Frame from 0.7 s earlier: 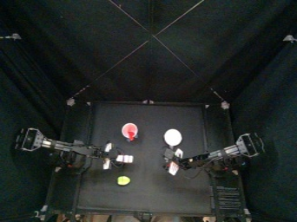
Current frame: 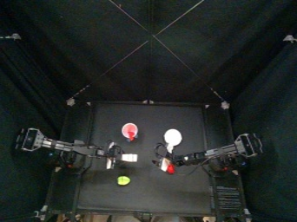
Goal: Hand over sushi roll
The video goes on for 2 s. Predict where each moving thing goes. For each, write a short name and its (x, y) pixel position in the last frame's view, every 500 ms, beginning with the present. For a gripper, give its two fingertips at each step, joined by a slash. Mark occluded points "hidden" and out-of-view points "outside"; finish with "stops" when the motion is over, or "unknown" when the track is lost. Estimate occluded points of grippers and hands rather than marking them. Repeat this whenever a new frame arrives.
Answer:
white sushi roll: (129, 158) (133, 158) (136, 158) stops
robot's left gripper: (128, 155)/(126, 164) (133, 155)/(132, 164) (135, 153)/(133, 163) stops
robot's right gripper: (151, 160)/(154, 149) (143, 161)/(146, 150) (141, 165)/(143, 154) (139, 165)/(141, 154) (138, 163)/(139, 153)

